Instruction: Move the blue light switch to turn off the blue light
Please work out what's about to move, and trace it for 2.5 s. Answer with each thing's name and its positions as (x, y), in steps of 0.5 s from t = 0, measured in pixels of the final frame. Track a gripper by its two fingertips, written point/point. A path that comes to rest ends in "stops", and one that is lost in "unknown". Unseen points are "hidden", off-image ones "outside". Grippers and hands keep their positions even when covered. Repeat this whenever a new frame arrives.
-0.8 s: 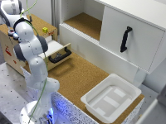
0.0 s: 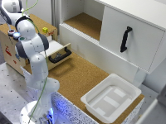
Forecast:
gripper: (19, 26)/(10, 26) (16, 25)/(13, 25) (15, 26)/(15, 26) (15, 29)/(15, 29) (15, 29)/(15, 29) (15, 27)/(15, 27)

